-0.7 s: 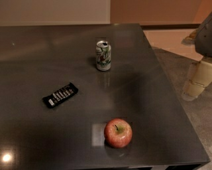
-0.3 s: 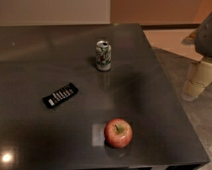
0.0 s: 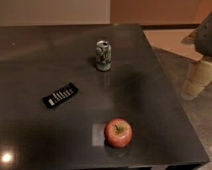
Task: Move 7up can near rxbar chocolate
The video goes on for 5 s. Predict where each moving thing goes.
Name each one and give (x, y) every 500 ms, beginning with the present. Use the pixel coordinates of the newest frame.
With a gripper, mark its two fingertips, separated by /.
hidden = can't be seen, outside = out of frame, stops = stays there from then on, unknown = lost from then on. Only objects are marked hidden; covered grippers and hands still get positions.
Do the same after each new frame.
robot gripper: (187, 96)/(184, 41) (168, 84)/(166, 36) (151, 76)/(151, 33) (137, 70)/(139, 32) (124, 65)/(130, 32) (115, 62)/(121, 31) (109, 60)/(115, 32) (104, 59)/(110, 34) (102, 57)/(106, 41) (100, 56)/(103, 47) (99, 57)/(101, 48)

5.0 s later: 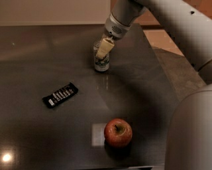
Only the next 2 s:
white and green 7up can: (101, 56) (94, 61) (90, 67) (88, 72) (85, 77)
robot gripper: (99, 57)/(101, 48) (92, 63)/(95, 53) (88, 69)/(91, 57) (86, 74)/(88, 62) (83, 79)/(85, 67)

